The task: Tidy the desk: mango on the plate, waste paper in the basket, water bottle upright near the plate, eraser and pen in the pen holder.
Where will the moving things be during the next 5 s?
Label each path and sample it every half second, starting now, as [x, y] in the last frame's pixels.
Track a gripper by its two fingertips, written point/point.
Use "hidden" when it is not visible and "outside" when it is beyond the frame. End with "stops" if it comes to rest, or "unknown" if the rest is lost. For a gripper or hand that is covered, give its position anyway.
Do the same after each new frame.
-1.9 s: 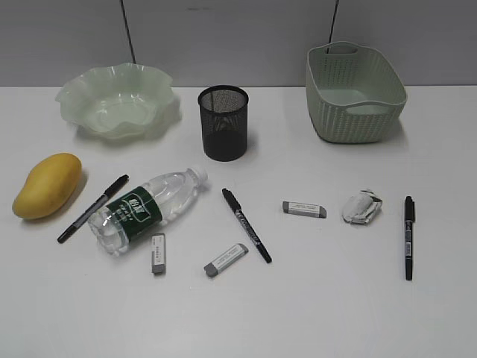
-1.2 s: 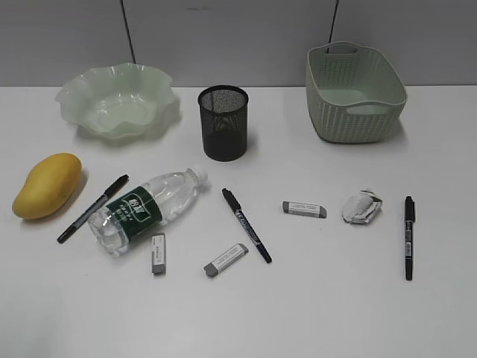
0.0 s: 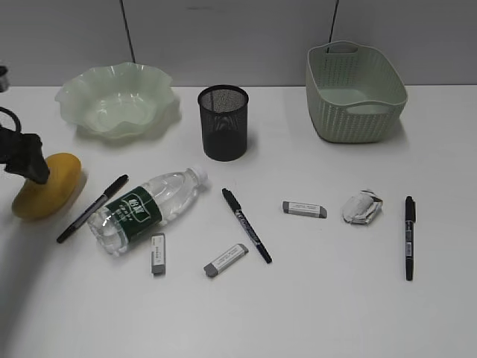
yellow mango: [47, 186] [47, 186] [45, 182] [54, 71] [88, 70] [124, 98] [129, 98] stops
robot's left gripper: outside/[39, 179] [22, 197]/[67, 199] [28, 193]/[64, 194] [30, 90]/[67, 88] [77, 74]/[108, 67] [107, 103]/[137, 97] [101, 90]/[133, 86] [55, 88]/[92, 85] outside/[23, 106] outside outside

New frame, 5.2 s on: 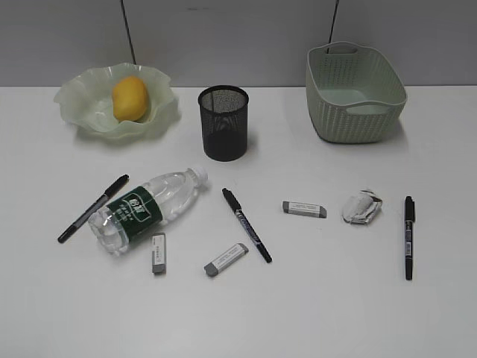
crumpled white paper: [362, 207] [362, 207] [362, 207] [362, 207] [361, 190] [359, 154] [357, 117] [358, 98] [360, 100] [363, 102] [365, 104]
robot's right gripper: outside outside [419, 156]/[461, 165] [363, 188]/[403, 196] [348, 194]/[385, 205] [351, 200]/[373, 208] [356, 164]/[368, 166] [362, 22]/[374, 24] [347, 42]/[365, 40] [336, 63]/[369, 59] [374, 74]/[408, 66]

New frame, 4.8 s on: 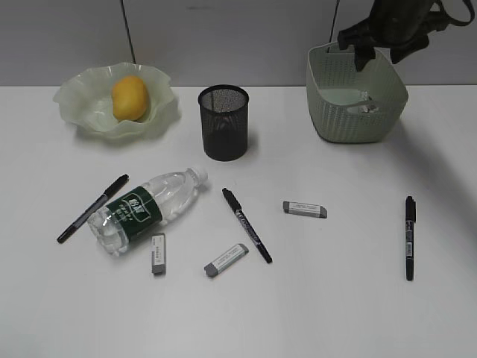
robot's left gripper: outside outside outside outside outside outside outside [79, 124]/[116, 143] [133, 145]/[166, 168] [153, 167]/[183, 191] [152, 185]/[180, 209]
robot's right gripper: [360, 65]/[392, 59] [397, 56]/[431, 48] outside outside outside stops

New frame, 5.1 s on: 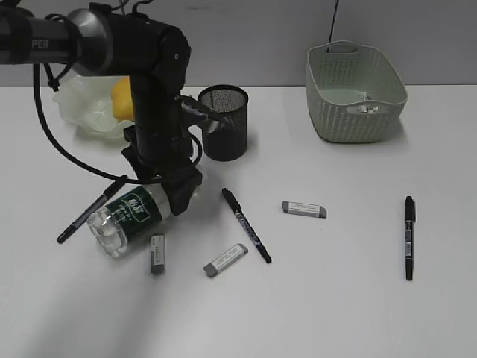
clear water bottle with green label: [147, 210] [145, 210] [146, 166] [93, 115] [49, 103] [41, 97] [47, 116] [52, 131] stops
robot's left gripper: [152, 186]/[180, 209] [154, 193]/[176, 210] [153, 153]/[177, 171] [96, 96]/[127, 109] [36, 88]/[73, 93] [16, 71]/[54, 72] [33, 109]/[68, 106] [33, 121]/[71, 116] [33, 130]/[75, 126] [27, 168]/[70, 163] outside/[36, 195]

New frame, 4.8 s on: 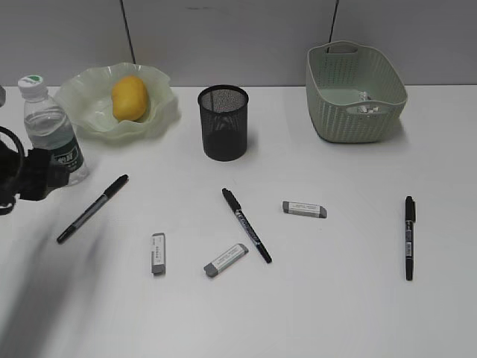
black marker pen: [409, 238] [409, 238] [409, 238] [409, 238] [409, 238] [409, 238] [409, 238] [410, 238] [412, 240] [400, 221] [346, 149]
robot's left gripper: [18, 172]/[63, 175] outside outside outside stops
robot's right gripper: outside outside outside outside outside [423, 206]/[457, 207] [402, 200]/[432, 202] [399, 212]/[427, 215] [406, 211]/[417, 212] [403, 206]/[413, 207] [328, 99]/[338, 98]

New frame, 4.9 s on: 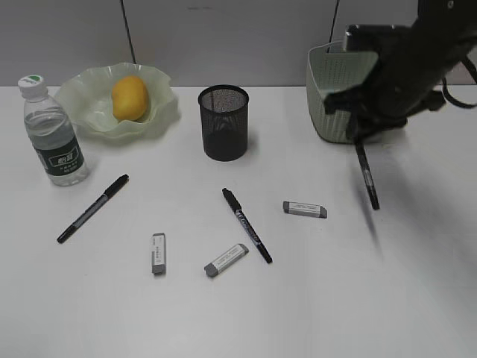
black marker pen: [365, 168] [285, 89] [230, 46] [230, 79] [230, 112] stops
robot's right gripper: [353, 137]/[363, 136] outside [219, 10]/[228, 10] [216, 63]/[226, 62] [223, 81]/[248, 77] [301, 109]/[328, 97] [435, 76]/[471, 66] outside outside stops

